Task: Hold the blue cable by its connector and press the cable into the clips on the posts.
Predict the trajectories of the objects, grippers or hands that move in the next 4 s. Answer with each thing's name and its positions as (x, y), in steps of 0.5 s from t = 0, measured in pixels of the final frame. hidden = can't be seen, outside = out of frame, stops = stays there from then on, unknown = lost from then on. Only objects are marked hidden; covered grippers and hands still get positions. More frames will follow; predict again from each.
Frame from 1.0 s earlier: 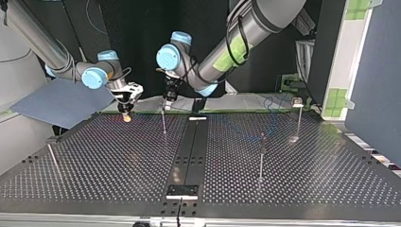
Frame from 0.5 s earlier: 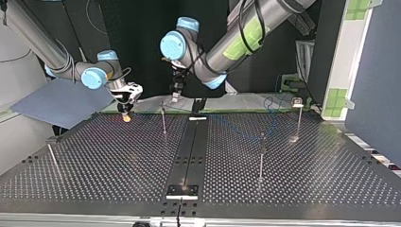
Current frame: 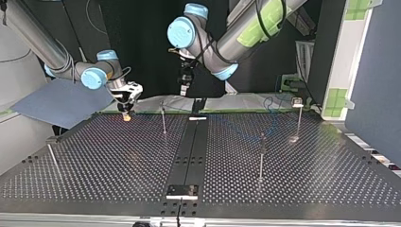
blue cable: (223, 120) (223, 120) (223, 120) (219, 126) (217, 128) stops
robot's left gripper: (184, 91) (194, 86) (209, 81) (231, 78) (238, 78) (241, 79) stops
robot's right gripper: (130, 114) (130, 114) (129, 115) (116, 124) (107, 133) stops

